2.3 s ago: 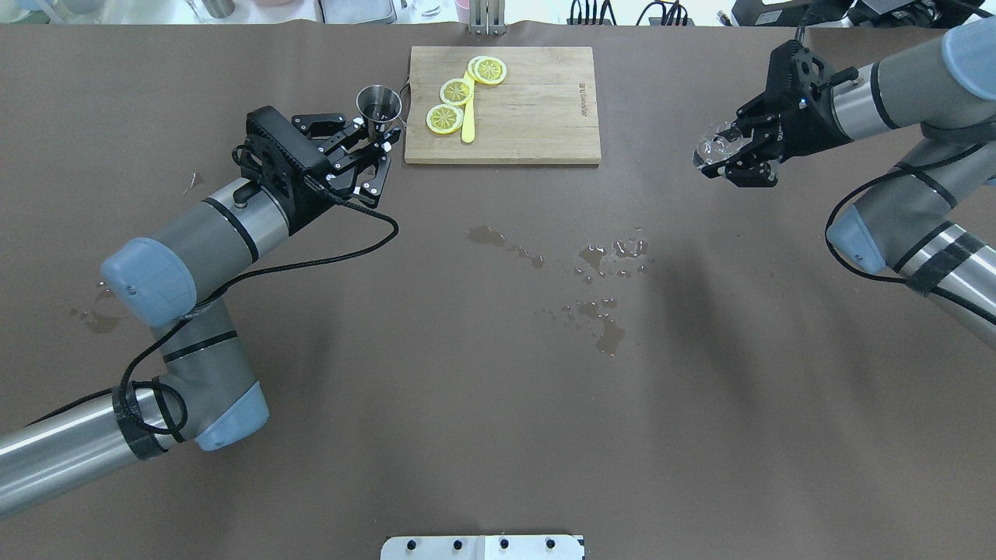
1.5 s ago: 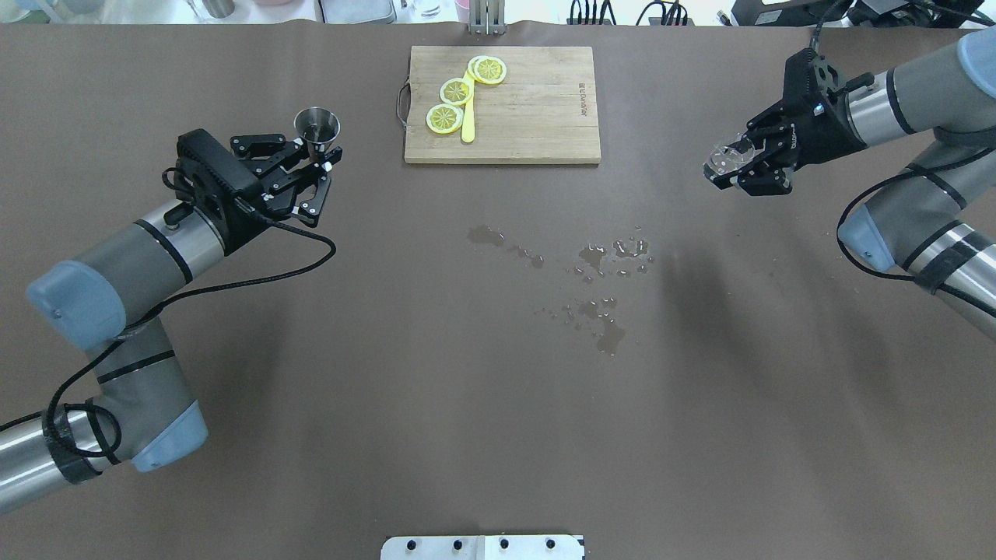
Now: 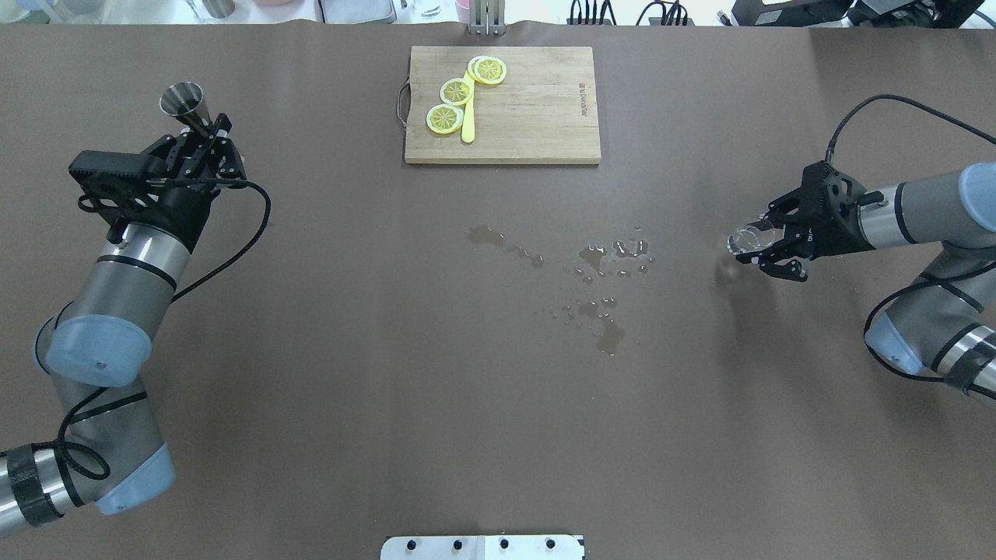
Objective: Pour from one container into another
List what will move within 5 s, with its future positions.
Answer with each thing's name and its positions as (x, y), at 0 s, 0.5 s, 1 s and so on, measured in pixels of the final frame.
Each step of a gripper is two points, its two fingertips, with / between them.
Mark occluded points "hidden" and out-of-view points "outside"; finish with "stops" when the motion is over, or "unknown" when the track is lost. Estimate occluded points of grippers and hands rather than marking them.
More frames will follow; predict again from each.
steel jigger: (196, 117) (197, 162) (205, 215) (221, 259) (228, 276) (234, 287) (235, 289) stops
small clear glass cup: (752, 240) (754, 250) (754, 258) stops
robot's left gripper: (211, 117)/(227, 118) (207, 147)/(223, 145) (212, 208)/(227, 205) (229, 253)/(244, 251) (232, 263)/(246, 262) (238, 273)/(252, 271) (237, 274)/(251, 272) (237, 274)/(251, 272) (237, 274)/(250, 272) (234, 275)/(254, 273) (227, 278)/(263, 274)
robot's right gripper: (739, 256)/(743, 230) (743, 267)/(746, 240) (744, 277)/(746, 250) (744, 276)/(745, 250) (741, 275)/(743, 248) (745, 282)/(747, 238) (745, 284)/(747, 234) (737, 279)/(741, 228) (752, 260)/(756, 210) (784, 208)/(791, 160) (785, 177)/(800, 138)

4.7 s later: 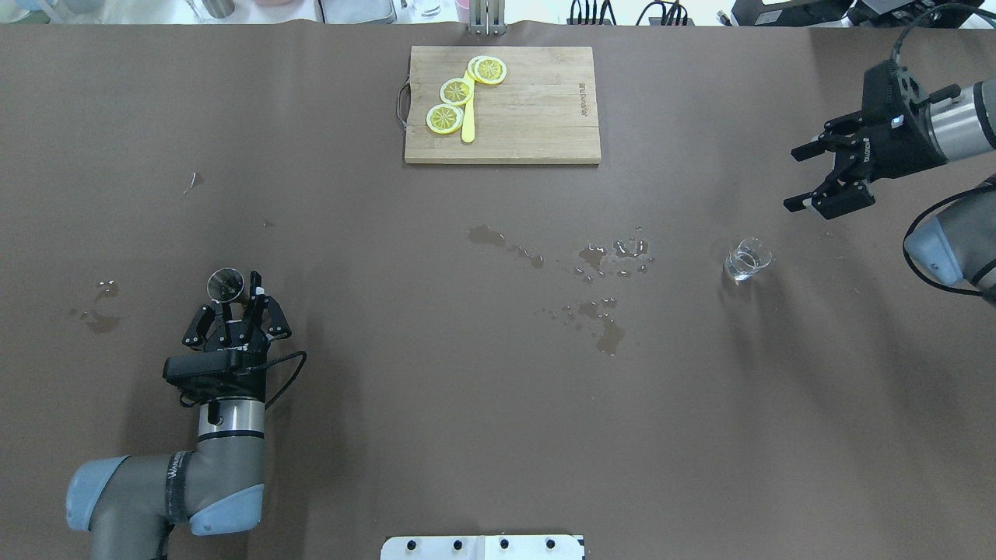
robot's left gripper: (231, 276)/(258, 273) (223, 283)/(270, 278) (222, 297)/(284, 291) (213, 309)/(277, 307) (206, 314)/(270, 313) (173, 306)/(240, 306) (153, 276)/(228, 274) (163, 199)/(244, 191) (167, 94)/(248, 106) (146, 91)/(213, 108) (104, 165)/(165, 174)
robot's right gripper: (787, 193)/(796, 148) (784, 171)/(804, 137) (824, 156)/(858, 133) (890, 150)/(938, 132) (909, 159)/(959, 142) (952, 158)/outside outside outside outside stops

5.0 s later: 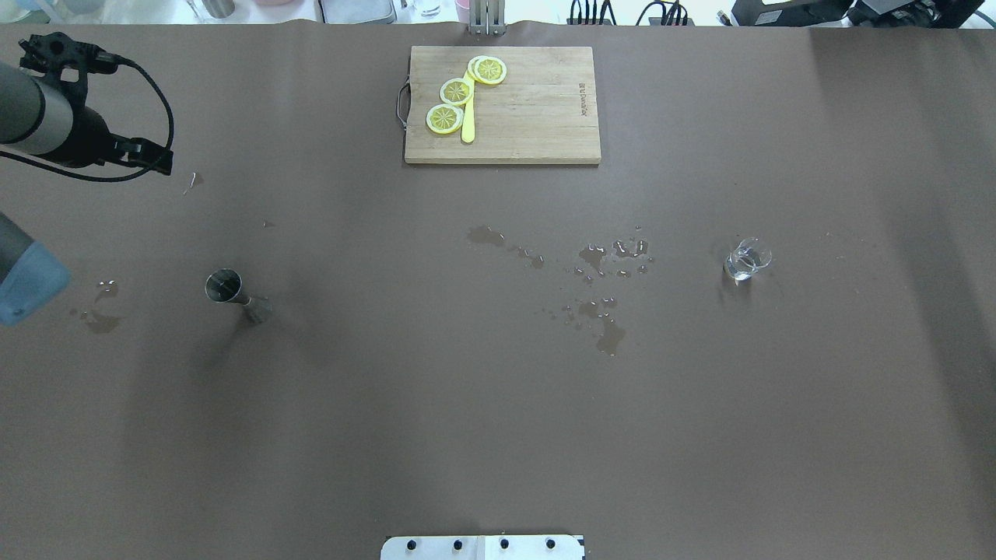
robot's left gripper: (109, 158)/(170, 168) (15, 211)/(75, 218) outside outside outside outside outside stops

